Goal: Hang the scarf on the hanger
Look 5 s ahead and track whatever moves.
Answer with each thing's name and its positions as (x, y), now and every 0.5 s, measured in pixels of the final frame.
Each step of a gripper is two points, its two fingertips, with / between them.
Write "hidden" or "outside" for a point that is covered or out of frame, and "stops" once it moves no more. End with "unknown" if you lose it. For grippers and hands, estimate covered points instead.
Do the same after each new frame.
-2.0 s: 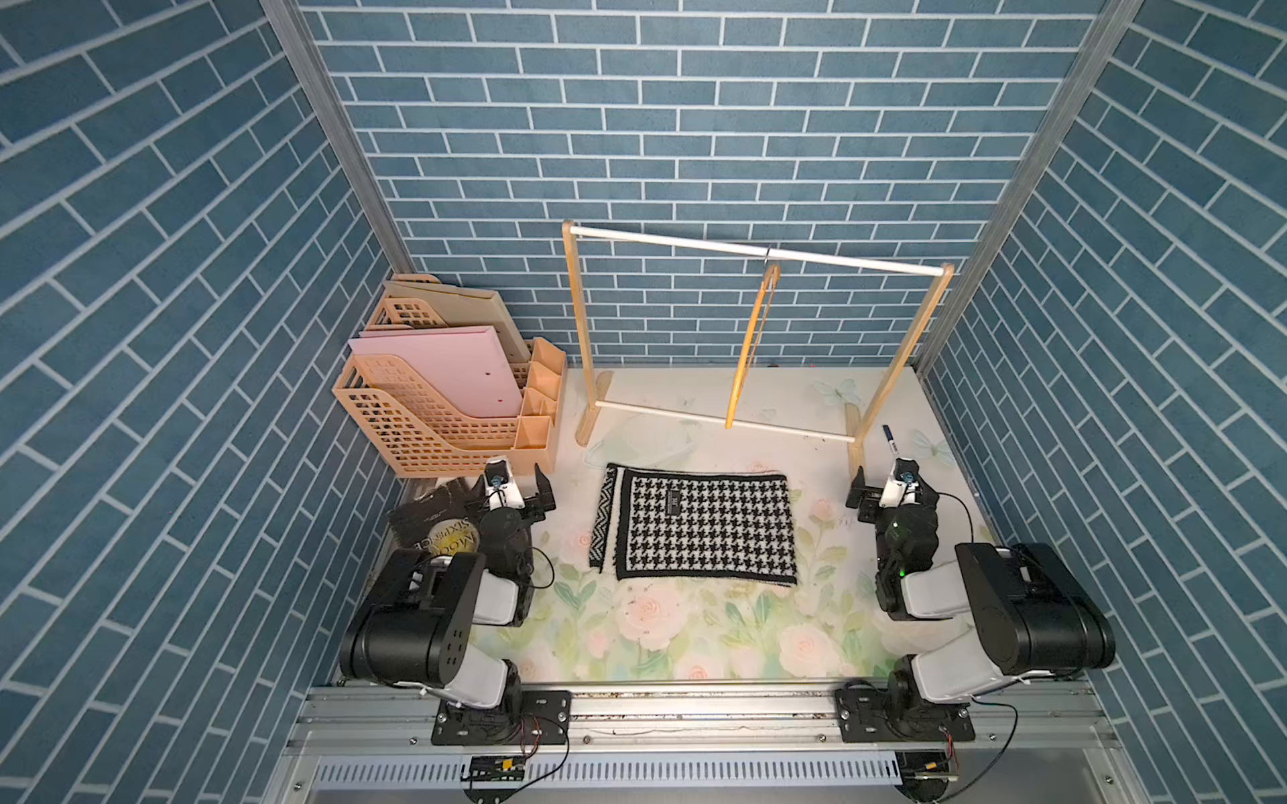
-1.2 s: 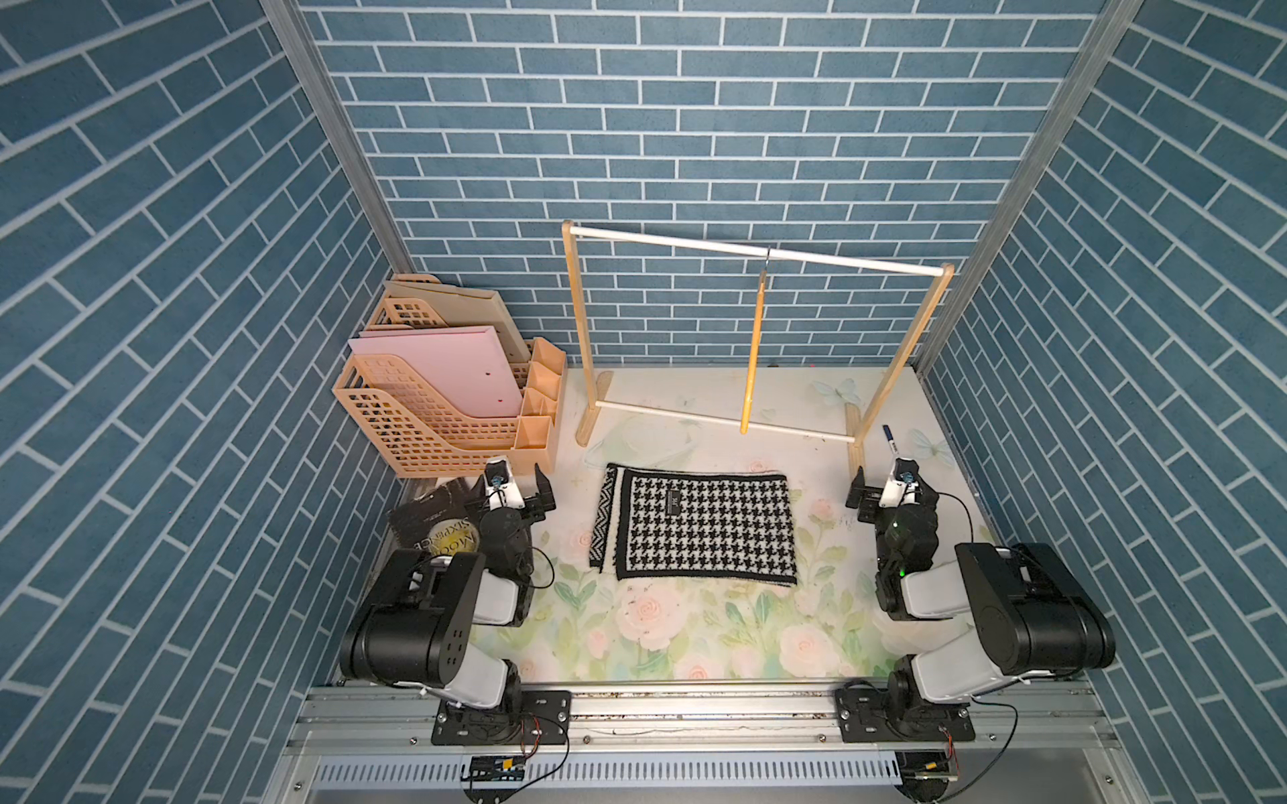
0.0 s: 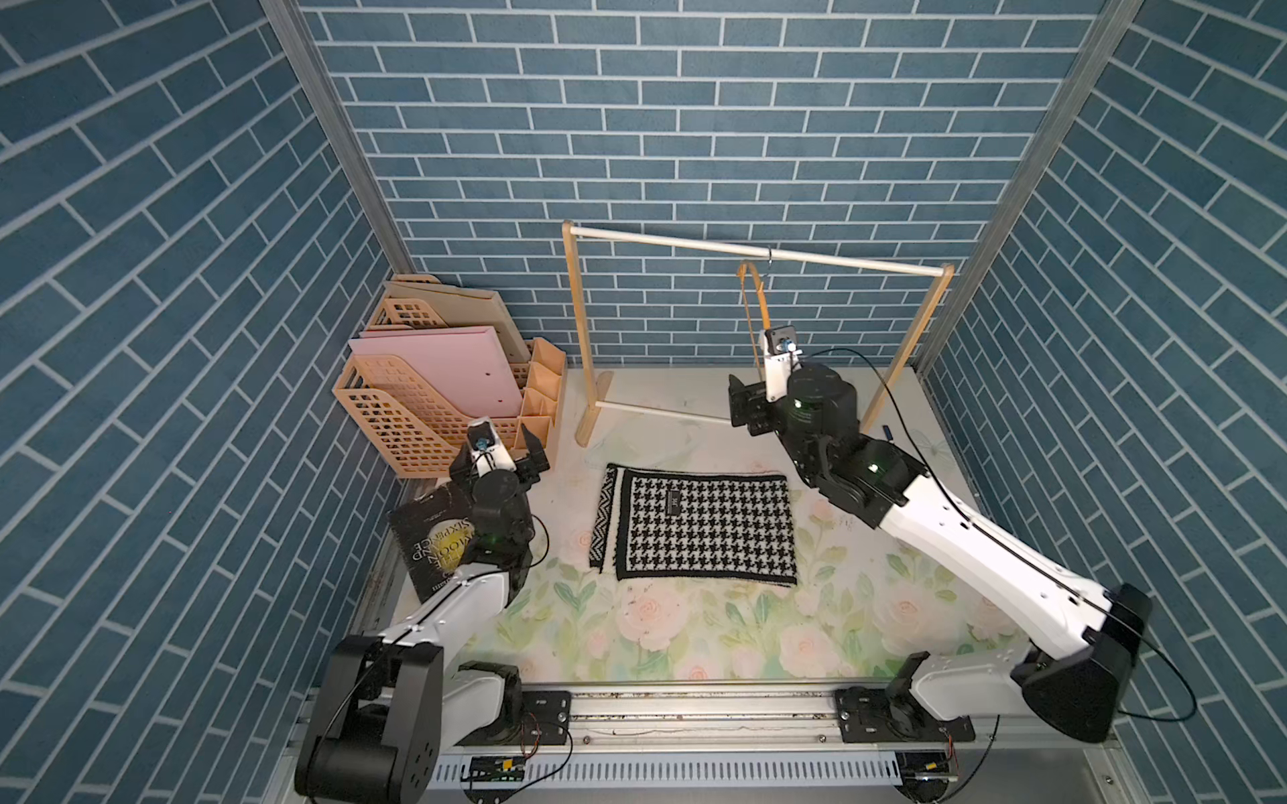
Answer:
wooden hanger: (762, 336) (760, 334) (762, 334) (762, 334) (760, 334) (766, 336) (760, 334) (764, 334) (756, 333) (752, 323) (734, 356)
robot's left gripper: (470, 445)/(525, 428) (508, 470)/(561, 456) (516, 465)/(569, 451) (523, 463)/(576, 452) (523, 463)/(576, 451) (527, 461)/(579, 451) (526, 462)/(578, 451) (525, 462)/(577, 452) (526, 460)/(579, 449) (548, 418)/(605, 409) (600, 374)/(662, 371)
robot's right gripper: (732, 377)/(788, 363) (743, 369)/(798, 356) (746, 399)/(788, 386) (760, 405)/(799, 394) (769, 406)/(795, 398) (769, 408)/(792, 401) (764, 411)/(784, 405) (767, 409)/(779, 405) (766, 405)/(773, 403) (760, 392)/(766, 390) (757, 457)/(763, 454)

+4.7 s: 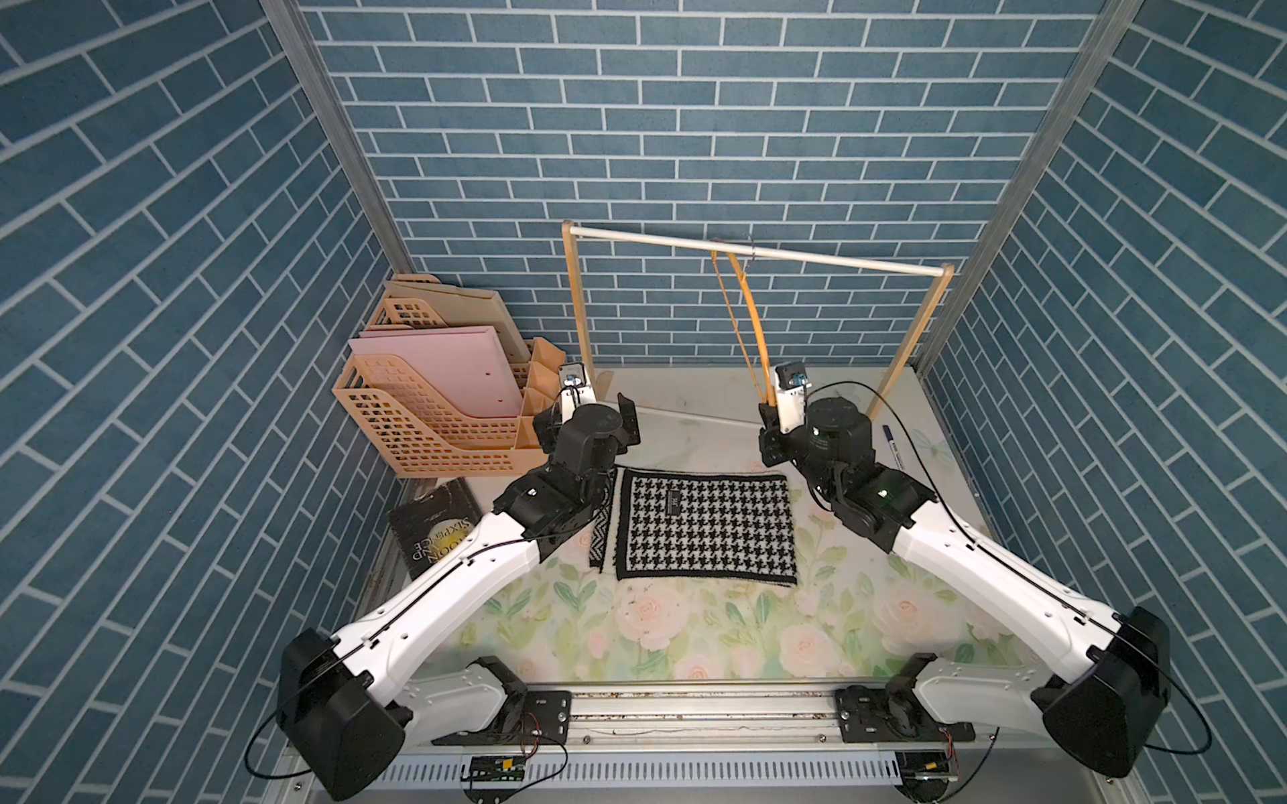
wooden hanger: (748, 328) (725, 375) (707, 412) (709, 409) (705, 406) (703, 406) (700, 407) (702, 413) (706, 454) (709, 496) (705, 529)
robot's left gripper: (561, 406)/(621, 397) (649, 380)/(707, 380) (696, 389)/(740, 371) (686, 386)/(718, 365) (685, 382)/(705, 368) (682, 378)/(694, 370) (682, 376)/(686, 373) (687, 378)/(693, 374) (688, 396)/(695, 395) (708, 447)/(714, 447) (697, 504)/(702, 504)
robot's right gripper: (759, 406)/(766, 404) (746, 491)/(752, 487) (732, 480)/(738, 477) (731, 479)/(737, 477) (728, 481)/(735, 478) (726, 479)/(732, 476) (725, 478)/(731, 475) (714, 482)/(740, 471) (727, 493)/(778, 470) (776, 502)/(826, 491) (776, 519)/(821, 512)

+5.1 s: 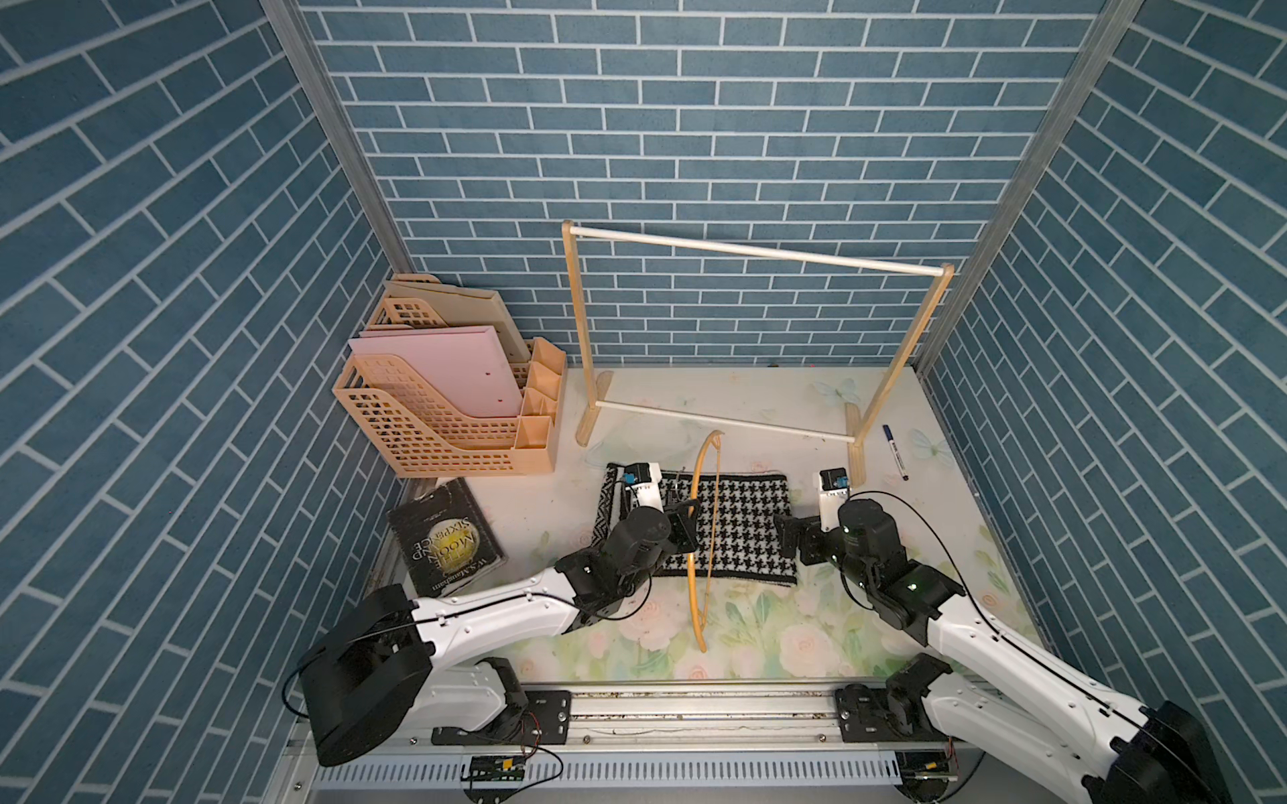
black and white houndstooth scarf: (694, 525) (694, 525) (694, 525) (694, 525) (692, 525) (672, 521) (662, 519) (663, 520) (673, 522) (685, 524) (692, 525)
robot's right gripper: (775, 518)/(820, 511) (776, 548)/(817, 547) (777, 552)/(816, 552) (770, 554)/(800, 555) (766, 558)/(766, 558) (711, 517)/(712, 516) (659, 527)/(660, 526) (659, 549)/(669, 539) (687, 576)/(701, 562) (756, 557)/(776, 555) (799, 550)/(820, 556)

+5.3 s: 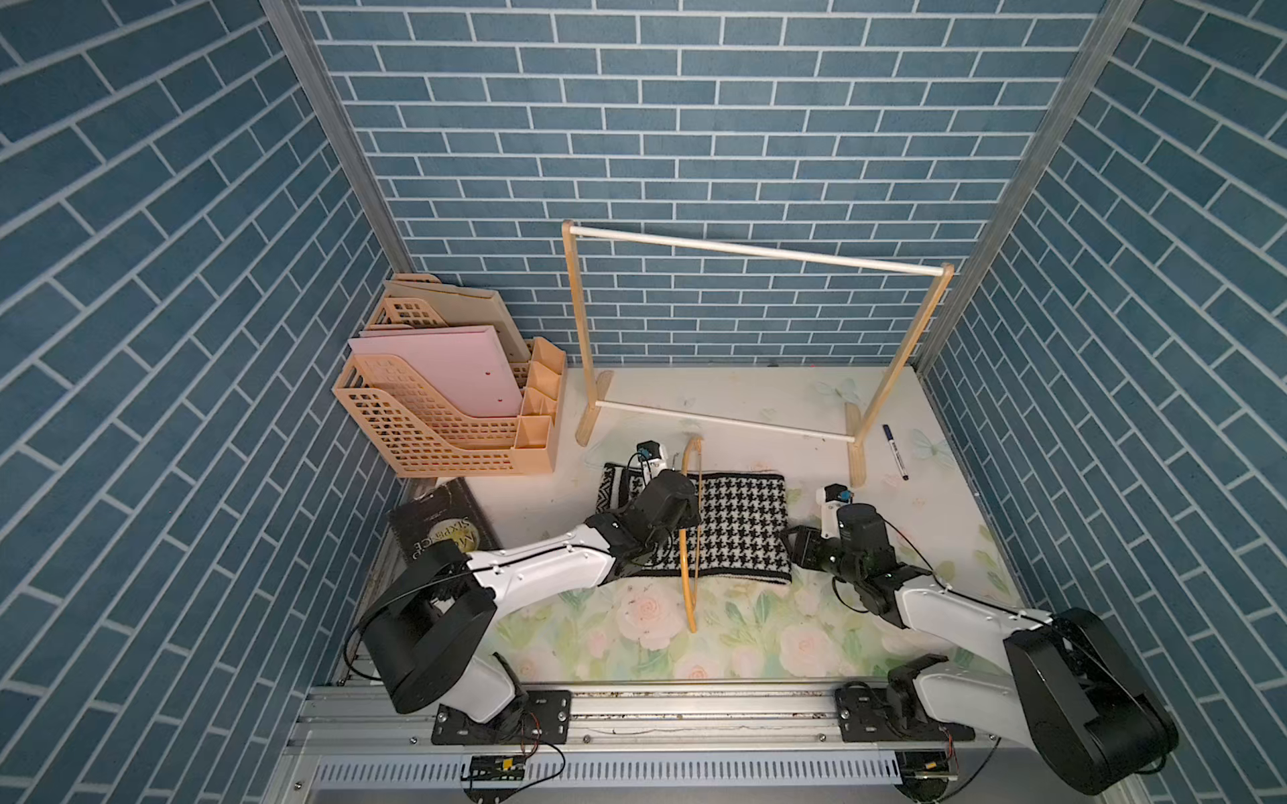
wooden hanger: (688, 531) (688, 531) (688, 531) (688, 530) (684, 529) (691, 529) (690, 531) (691, 530) (696, 525) (707, 517) (713, 521)
black and white houndstooth scarf: (692, 525) (692, 525) (688, 523) (668, 519) (650, 517) (660, 511) stops
robot's left gripper: (681, 492)/(687, 491) (682, 492)/(688, 491) (685, 491)/(691, 490) (684, 492)/(690, 490) (679, 491)/(684, 489) (688, 489)/(693, 488) (685, 491)/(690, 490) (686, 489)/(692, 488) (691, 485)/(697, 484) (706, 476)/(712, 475) (714, 477)/(720, 477)
robot's right gripper: (781, 535)/(801, 539) (771, 530)/(789, 533) (763, 531)/(765, 532) (699, 501)/(700, 500) (645, 512)/(647, 508) (662, 514)/(683, 503) (671, 531)/(695, 512) (689, 535)/(713, 512) (697, 541)/(720, 523) (739, 550)/(771, 539) (704, 561)/(737, 549)

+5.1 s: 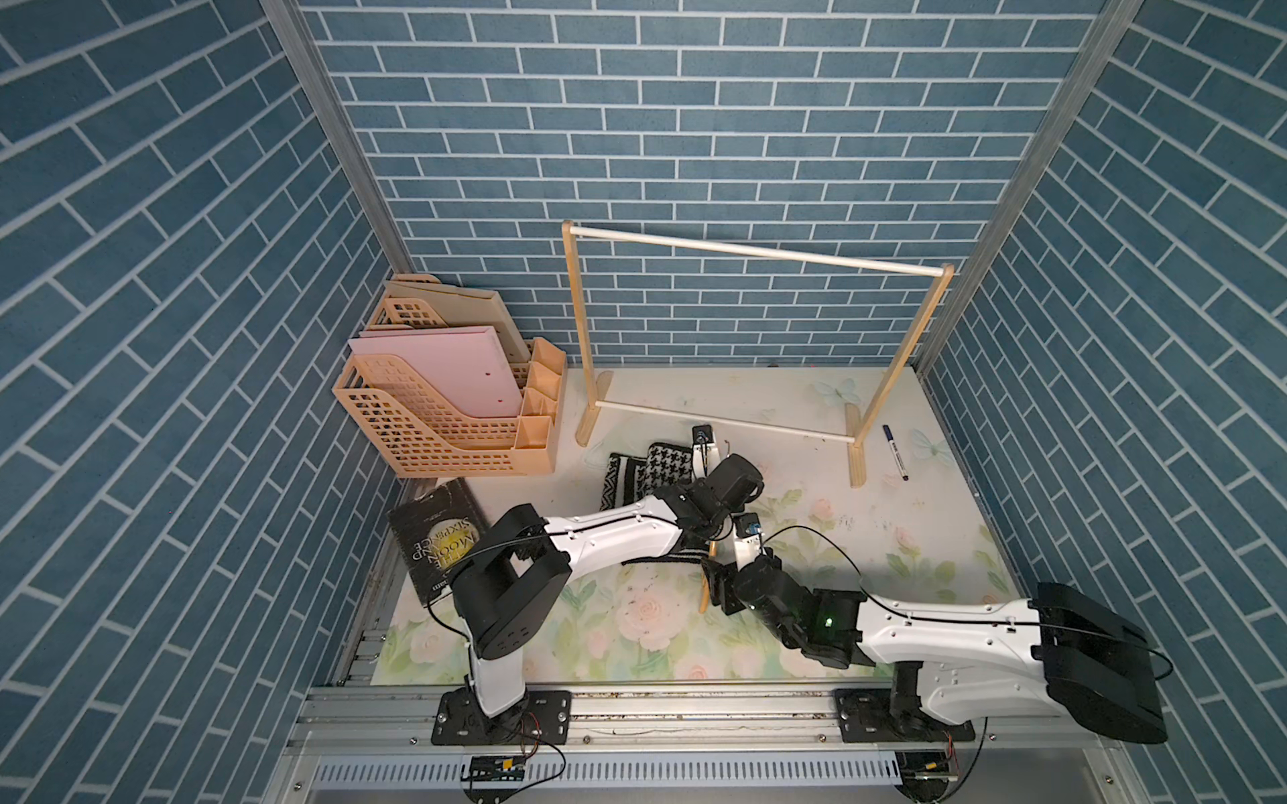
wooden hanger: (714, 523) (714, 523) (714, 521) (711, 515) (706, 509) (696, 495) (696, 490) (711, 494) (715, 495) (711, 493) (705, 488)
robot's left gripper: (714, 477)/(720, 477) (714, 478)/(720, 477) (713, 478)/(719, 477) (712, 478)/(718, 477) (686, 492)/(735, 487) (668, 486)/(721, 487) (659, 491)/(712, 496) (687, 495)/(727, 499) (714, 491)/(752, 488) (720, 471)/(752, 462) (701, 441)/(737, 434)
robot's right gripper: (703, 562)/(736, 550) (701, 556)/(727, 550) (701, 557)/(721, 552) (704, 554)/(713, 552) (705, 551)/(710, 550) (692, 543)/(698, 542) (688, 540)/(694, 538) (699, 535)/(705, 535) (699, 539)/(704, 539) (698, 547)/(703, 546) (689, 549)/(694, 548)

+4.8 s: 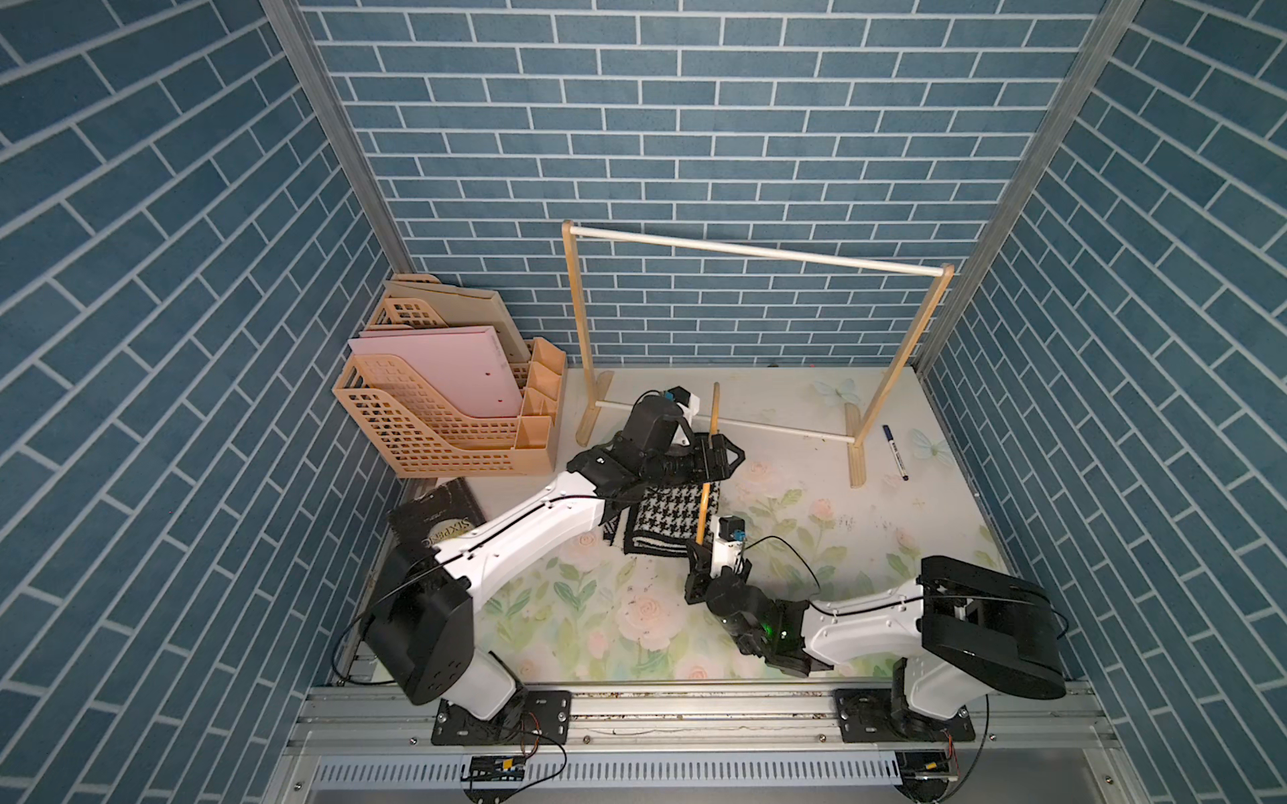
wooden hanger: (708, 482) (701, 500) (694, 503) (696, 503) (699, 503) (700, 503) (702, 503) (742, 458) (756, 444) (752, 442) (756, 432)
black and white houndstooth scarf: (666, 498) (669, 498) (670, 498) (670, 498) (670, 498) (670, 498) (672, 498) (698, 466) (712, 446) (707, 433) (706, 412)
robot's left gripper: (709, 463)/(745, 456) (681, 457)/(719, 451) (634, 452)/(674, 444) (651, 430)/(689, 425) (637, 476)/(671, 468) (649, 488)/(678, 481) (667, 488)/(668, 488) (681, 436)/(683, 436) (685, 412)/(687, 412) (684, 383)/(686, 382) (679, 363)/(681, 362)
robot's right gripper: (690, 542)/(695, 541) (688, 552)/(694, 551) (686, 559)/(692, 558) (691, 556)/(697, 555) (692, 556)/(697, 555) (692, 556)/(698, 555) (694, 556)/(700, 555) (726, 519)/(732, 518) (744, 507)/(749, 506) (738, 505)/(744, 504) (743, 485)/(747, 485)

